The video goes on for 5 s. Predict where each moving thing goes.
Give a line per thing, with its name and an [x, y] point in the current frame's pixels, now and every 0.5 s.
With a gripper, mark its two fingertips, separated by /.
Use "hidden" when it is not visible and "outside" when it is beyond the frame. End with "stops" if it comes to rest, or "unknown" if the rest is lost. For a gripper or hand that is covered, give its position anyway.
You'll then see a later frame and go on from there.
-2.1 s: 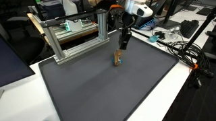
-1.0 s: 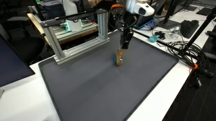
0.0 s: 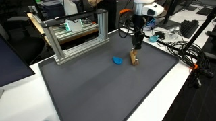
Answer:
wooden roller with black handle mount: [135, 54] [133, 47] [128, 39] [123, 35] [119, 36] [117, 39] [116, 46] [117, 50] [119, 52] stops
gripper: [137, 45]/[136, 41] [136, 43]/[136, 38] [127, 28]/[131, 24] [122, 22]/[127, 20] [115, 27]/[122, 26] [114, 28]/[121, 28] [112, 37]/[120, 37] [113, 41]/[121, 41] [117, 43]/[124, 44] [118, 44]/[125, 45] [118, 45]/[125, 46]

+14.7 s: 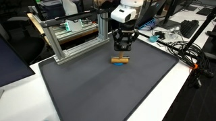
wooden roller with black handle mount: [121, 56] [121, 56] [121, 59] [121, 61] [121, 64] [118, 58] [122, 45] [120, 46] [121, 48] [121, 52] [120, 53]
gripper: [119, 48]/[126, 48] [119, 48]/[126, 48] [119, 48]/[126, 49] [118, 52]/[126, 51] [118, 55]/[126, 53] [116, 47]/[122, 45] [122, 31]/[125, 29] [121, 33]/[122, 30] [123, 36]/[124, 33] [122, 41]/[122, 38] [121, 43]/[121, 39]

